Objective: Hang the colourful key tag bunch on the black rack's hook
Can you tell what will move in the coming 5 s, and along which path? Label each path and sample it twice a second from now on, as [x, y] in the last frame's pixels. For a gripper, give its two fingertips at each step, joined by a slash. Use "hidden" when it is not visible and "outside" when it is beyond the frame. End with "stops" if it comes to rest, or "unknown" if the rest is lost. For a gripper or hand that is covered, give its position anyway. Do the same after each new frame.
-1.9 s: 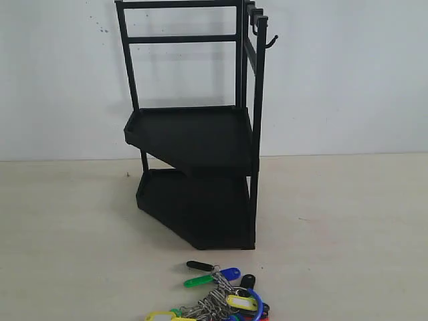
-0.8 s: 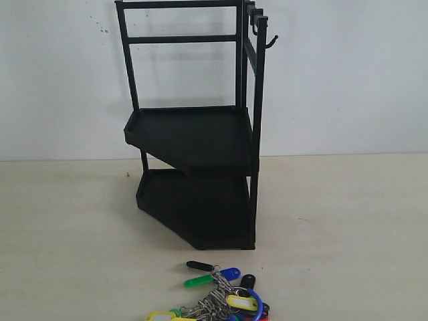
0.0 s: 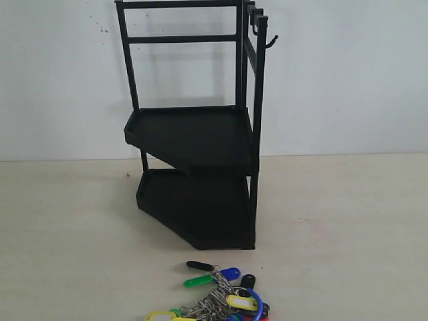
colourful key tag bunch: [217, 299] [217, 299] [217, 299] [217, 299] [217, 299] [217, 299] [217, 299] [219, 300] [223, 300] [227, 295] [230, 277]
robot's right gripper: outside [407, 187]/[408, 187] [322, 283]/[325, 283] [253, 317]/outside [238, 300]/[265, 316] [233, 304]/[261, 320] [233, 312]/outside [245, 317]/[254, 320] [255, 317]/[258, 317] [259, 299]/[262, 299] [254, 238]/[257, 238]

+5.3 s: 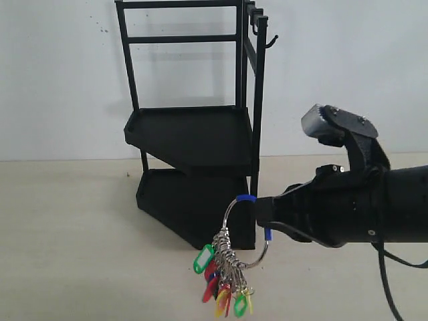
colourful key tag bunch: [231, 259] [242, 255] [259, 248] [267, 245] [276, 241] [299, 182] [302, 125] [293, 101] [280, 90] stops
robot's right gripper: [258, 214]/[261, 214] [263, 202]/[266, 202] [285, 191]/[288, 191] [289, 186]/[292, 186] [289, 185]/[292, 185] [319, 141]/[323, 141] [332, 34]/[335, 34] [302, 43]/[305, 43] [290, 36]/[293, 36] [290, 31]/[293, 31] [289, 35]/[292, 35]

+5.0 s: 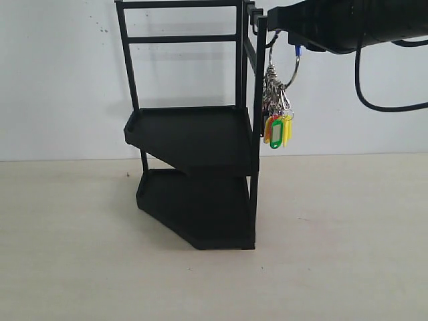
colourful key tag bunch: [279, 89] [278, 92] [269, 97] [260, 103] [259, 107] stops
robot's right gripper: [289, 35]/[292, 35] [288, 37]/[291, 37] [271, 34]/[274, 34] [256, 31]/[287, 30] [286, 56]/[320, 56] [378, 76]/[405, 77] outside outside outside outside outside

